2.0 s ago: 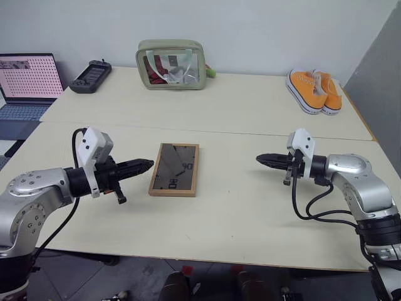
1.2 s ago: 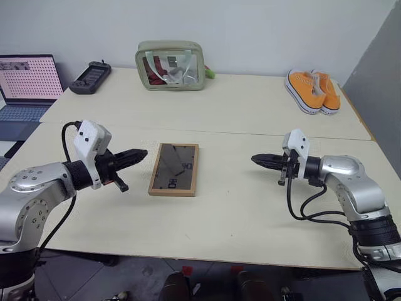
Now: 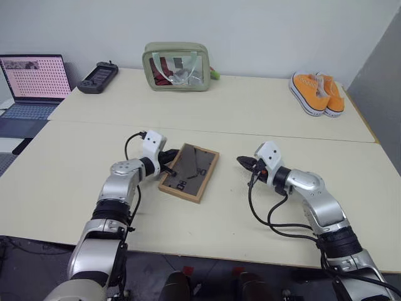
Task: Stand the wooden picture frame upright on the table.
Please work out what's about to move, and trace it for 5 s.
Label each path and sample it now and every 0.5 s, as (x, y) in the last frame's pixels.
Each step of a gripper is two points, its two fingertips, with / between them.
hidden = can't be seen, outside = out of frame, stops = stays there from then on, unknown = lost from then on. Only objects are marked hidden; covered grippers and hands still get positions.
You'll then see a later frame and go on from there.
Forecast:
wooden picture frame: (189, 172) (199, 181) (213, 186) (222, 186) (227, 186) (232, 186) stops
left gripper: (181, 152)/(180, 151) (189, 158)/(187, 157) (190, 181)/(189, 180) (201, 185)/(200, 184) (207, 190)/(206, 188) (212, 194)/(211, 193) (197, 184)/(195, 185) (202, 197)/(201, 198) (195, 179)/(193, 180) (207, 187)/(206, 189) (216, 196)/(215, 198)
right gripper: (236, 159)/(237, 157) (258, 154)/(259, 153) (254, 157)/(256, 156) (253, 166)/(254, 165) (249, 168)/(250, 166) (246, 169)/(247, 168) (259, 177)/(260, 175) (255, 178)/(256, 176) (254, 182)/(255, 181) (253, 183)/(255, 181) (258, 187)/(259, 186)

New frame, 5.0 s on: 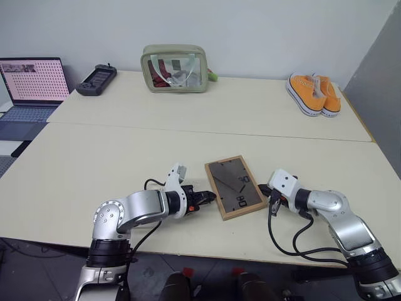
wooden picture frame: (234, 187) (234, 187) (234, 187) (234, 187) (226, 185) (228, 184) (231, 181) (230, 157) (230, 132) (232, 114) (231, 113)
left gripper: (216, 196)/(215, 198) (214, 204)/(212, 206) (222, 201)/(217, 204) (228, 197)/(217, 203) (231, 197)/(216, 203) (225, 194)/(218, 200) (224, 191)/(218, 196) (220, 172)/(214, 172) (215, 152)/(209, 148) (212, 137)/(207, 130) (212, 136)/(207, 129)
right gripper: (258, 187)/(259, 186) (257, 187)/(258, 186) (259, 190)/(261, 189) (258, 191)/(260, 190) (249, 196)/(250, 194) (251, 195)/(253, 194) (253, 194)/(254, 193) (245, 168)/(249, 163) (238, 142)/(245, 133) (231, 120)/(240, 108) (230, 120)/(239, 109)

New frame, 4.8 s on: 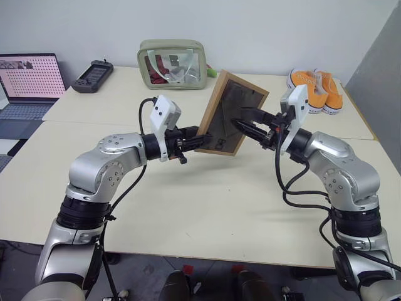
wooden picture frame: (232, 114) (231, 112) (228, 110) (223, 106) (221, 113) (222, 135) (222, 144) (229, 145) (235, 147) (236, 145) (236, 143)
left gripper: (212, 137)/(207, 130) (212, 135)/(207, 128) (212, 132)/(206, 127) (209, 128)/(203, 125) (207, 134)/(202, 133) (208, 151)/(202, 153) (211, 159)/(205, 161) (216, 160)/(210, 161) (221, 161)/(214, 162) (222, 158)/(215, 160) (222, 156)/(216, 158)
right gripper: (231, 120)/(238, 110) (230, 119)/(241, 109) (232, 119)/(244, 108) (249, 130)/(259, 117) (264, 147)/(270, 133) (258, 149)/(261, 137) (256, 142)/(261, 128) (252, 140)/(254, 127) (249, 138)/(248, 127) (249, 135)/(249, 125) (250, 132)/(250, 124)

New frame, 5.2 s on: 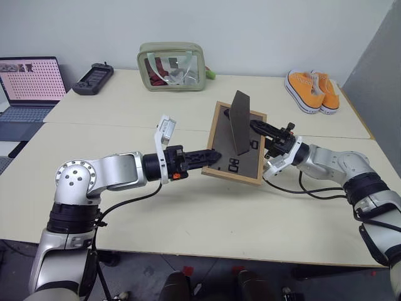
wooden picture frame: (236, 142) (234, 142) (230, 152) (230, 152) (224, 141) (224, 114) (222, 136) (222, 144) stops
left gripper: (222, 155)/(216, 157) (220, 156)/(214, 159) (220, 158)/(214, 162) (222, 161)/(212, 166) (190, 159)/(172, 146) (178, 164)/(158, 150) (176, 164)/(155, 151) (167, 165)/(146, 151) (166, 163)/(146, 149) (171, 160)/(151, 146) (179, 159)/(160, 144)
right gripper: (249, 132)/(249, 123) (248, 132)/(247, 123) (244, 141)/(243, 134) (244, 141)/(243, 133) (237, 136)/(238, 128) (219, 140)/(228, 134) (217, 161)/(226, 155) (219, 168)/(227, 162) (224, 172)/(234, 161) (237, 170)/(247, 156) (247, 162)/(259, 142)

